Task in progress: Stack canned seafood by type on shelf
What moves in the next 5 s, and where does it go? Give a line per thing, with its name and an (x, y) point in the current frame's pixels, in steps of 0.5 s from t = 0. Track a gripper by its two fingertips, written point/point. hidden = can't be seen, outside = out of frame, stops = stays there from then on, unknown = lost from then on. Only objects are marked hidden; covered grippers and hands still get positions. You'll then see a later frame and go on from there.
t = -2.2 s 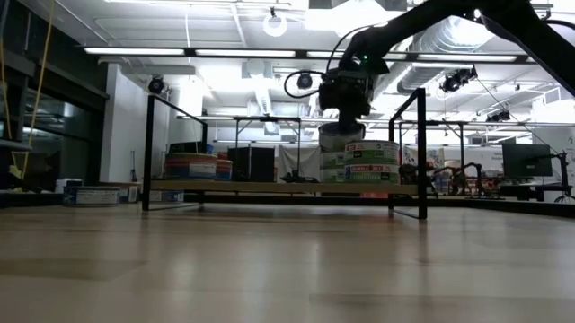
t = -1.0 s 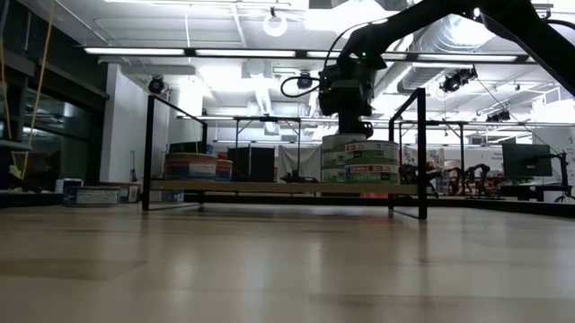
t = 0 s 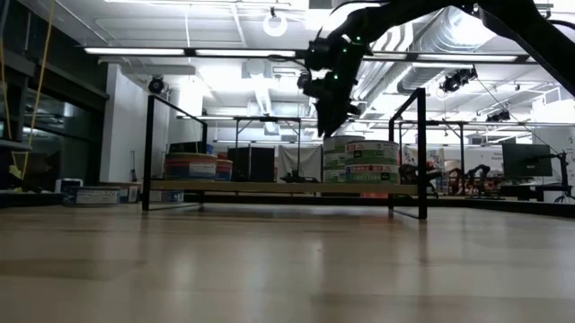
green tuna can: (344, 144) (344, 144) (350, 143) (359, 142) (365, 141) (365, 141) (366, 141) (390, 142) (397, 143) stops
green tuna can: (344, 161) (344, 161) (350, 160) (359, 159) (365, 158) (365, 158) (366, 158) (390, 159) (397, 160) stops
green tuna can: (344, 177) (344, 177) (350, 176) (359, 176) (365, 176) (365, 176) (366, 176) (390, 176) (397, 177) stops
green tuna can: (372, 153) (372, 153) (372, 153) (372, 153) (372, 153) (372, 153) (374, 153) (406, 153) (417, 153) stops
green tuna can: (372, 174) (372, 174) (372, 174) (372, 174) (372, 174) (372, 174) (374, 174) (407, 175) (418, 175) stops
black-framed wooden shelf: (284, 154) (284, 154) (284, 154) (284, 154) (284, 154) (284, 154) (287, 154) (324, 155) (336, 155) stops
red and blue can: (190, 167) (190, 167) (190, 167) (190, 167) (190, 167) (191, 167) (193, 167) (223, 167) (233, 167) stops
blue tuna can: (92, 196) (92, 196) (92, 196) (92, 196) (92, 196) (92, 196) (92, 196) (92, 196) (92, 196) (99, 197) (109, 197)
robot's left gripper: outside outside outside outside outside (123, 104)/(123, 104) (152, 119)/(152, 119) (196, 127)/(196, 127) (126, 124)/(126, 124) (92, 169)/(92, 169) (100, 191)/(100, 191)
robot's right gripper: (319, 137)/(324, 138) (325, 144)/(325, 144) (330, 145)/(330, 145) (340, 145)/(340, 145) (324, 117)/(324, 117) (336, 73)/(336, 73) (356, 24)/(356, 24) (362, 20)/(362, 20) (362, 20)/(362, 20) (362, 20)/(362, 20) (356, 14)/(356, 14)

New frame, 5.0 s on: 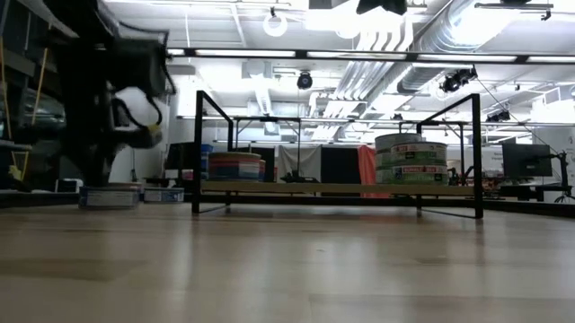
blue tuna can: (109, 197) (84, 204) (117, 211) (199, 217) (244, 221) (142, 220) (142, 220) (153, 221) (149, 219) (139, 215) (201, 216)
robot's left gripper: (100, 191)/(100, 191) (50, 193)/(50, 193) (91, 206)/(91, 206) (256, 204)/(256, 204) (189, 188)/(189, 188) (181, 164)/(181, 164) (81, 181)/(81, 181) (123, 188)/(123, 188) (131, 180)/(131, 180) (60, 209)/(60, 209) (134, 222)/(134, 222)
robot's right gripper: (356, 14)/(356, 14) outside outside outside outside (404, 136)/(404, 136) (344, 186)/(344, 186) (308, 238)/(308, 238) (306, 237)/(306, 237) (297, 228)/(297, 228) (312, 220)/(312, 220)

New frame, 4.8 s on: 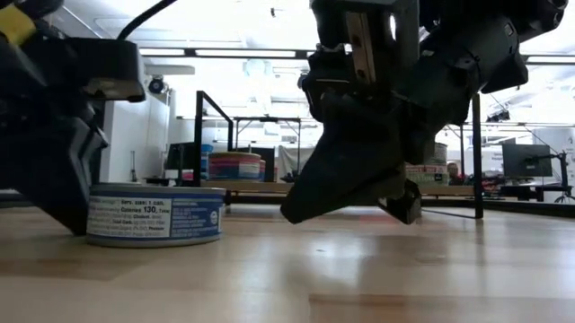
blue tuna can: (155, 215) (271, 218) (278, 219) (285, 220) (287, 199) (288, 173) (297, 172) (294, 173) (278, 176) stops
robot's left gripper: (102, 238)/(102, 238) (203, 201)/(203, 201) (211, 127)/(211, 127) (224, 185)/(224, 185) (195, 208)/(195, 208) (241, 159)/(241, 159) (250, 150)/(250, 150) (163, 161)/(163, 161) (109, 60)/(109, 60) (81, 57)/(81, 57) (81, 57)/(81, 57)
robot's right gripper: (289, 217)/(289, 217) (331, 231)/(331, 231) (386, 250)/(386, 250) (361, 231)/(361, 231) (332, 154)/(332, 154) (334, 143)/(334, 143) (361, 69)/(361, 69) outside outside/(283, 19) (250, 56)/(301, 92) (232, 117)/(294, 149)

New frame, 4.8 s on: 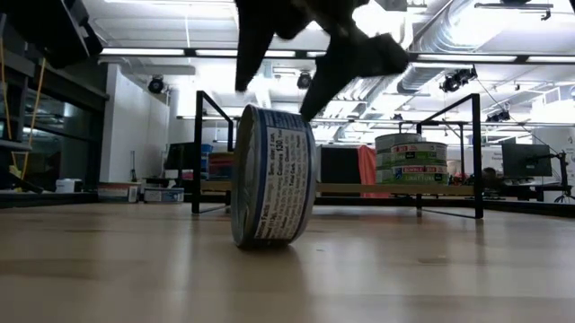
blue tuna can: (274, 177) (279, 176) (411, 138) (481, 83) (406, 52) (347, 111) (334, 148) (329, 164) (340, 164) stops
robot's left gripper: (81, 56)/(81, 56) (90, 57)/(90, 57) (100, 58)/(100, 58) (100, 56)/(100, 56) (118, 47)/(118, 47) (122, 40)/(122, 40) (124, 34)/(124, 34) (123, 36)/(123, 35) stops
robot's right gripper: (247, 93)/(302, 124) (241, 140)/(306, 169) (346, 91)/(362, 105) outside (389, 25)/(400, 44) (340, 92)/(348, 109) (334, 136)/(337, 150) (321, 156)/(331, 182) (331, 156)/(348, 183) (326, 151)/(341, 176) (345, 158)/(367, 181)

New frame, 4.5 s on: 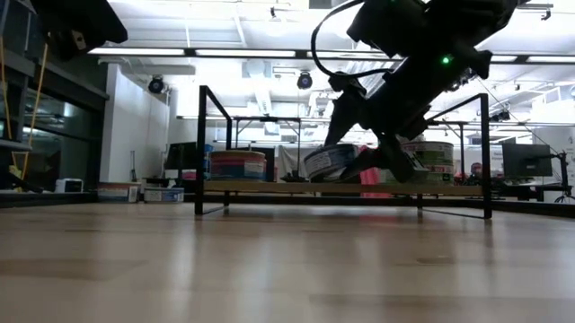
blue tuna can: (332, 163) (336, 166) (340, 169) (344, 171) (344, 171) (343, 172) (337, 172) (331, 173) stops
robot's left gripper: (123, 37)/(123, 37) (122, 40)/(122, 40) (120, 42)/(120, 42) outside outside outside outside outside outside (209, 37)/(209, 37) (169, 159)/(169, 159)
robot's right gripper: (326, 151)/(341, 176) (348, 157)/(370, 179) (342, 107)/(368, 134) (372, 141)/(376, 145) (345, 158)/(345, 158) (353, 176)/(353, 176) (344, 172)/(344, 172) (335, 166)/(335, 166) (381, 56)/(381, 56) (410, 27)/(410, 27) (412, 58)/(412, 58)

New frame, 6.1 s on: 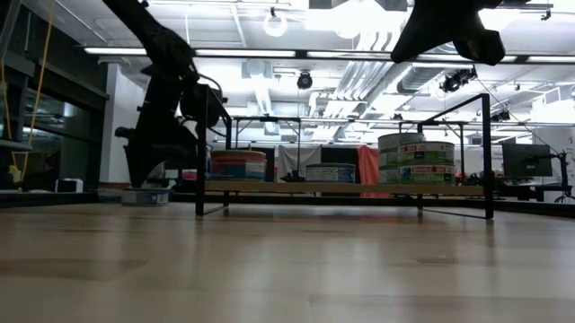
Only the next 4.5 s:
green tuna can: (402, 143) (414, 142) stops
green tuna can: (402, 160) (414, 160) stops
green tuna can: (402, 177) (414, 177) (414, 177) (414, 177) (414, 177) (414, 177) (414, 177) (414, 177) (414, 177) hidden
green tuna can: (426, 153) (442, 153) (442, 153) (442, 153) (442, 153) (442, 153) (442, 153) (442, 153) (442, 153) hidden
green tuna can: (427, 175) (442, 175) stops
black-framed wooden shelf: (344, 153) (364, 153) stops
red and blue can: (238, 166) (253, 165) stops
blue tuna can: (331, 173) (344, 173) stops
blue tuna can: (145, 196) (140, 197) (140, 197) (121, 198) (102, 200) (110, 209) (202, 218) (326, 222) stops
robot's left gripper: (135, 185)/(135, 185) (125, 180)/(125, 180) (148, 175)/(148, 175) (128, 195)/(128, 195) (102, 190)/(102, 190) (70, 193)/(70, 193) (231, 207)/(231, 207) (306, 66)/(306, 66) (279, 143)/(279, 143) (271, 160)/(271, 160)
robot's right gripper: (393, 60)/(393, 60) (399, 60)/(399, 60) (395, 56)/(395, 56) (393, 53)/(393, 53) (399, 52)/(399, 52) outside outside outside (456, 222)/(456, 222) (390, 215)/(390, 215)

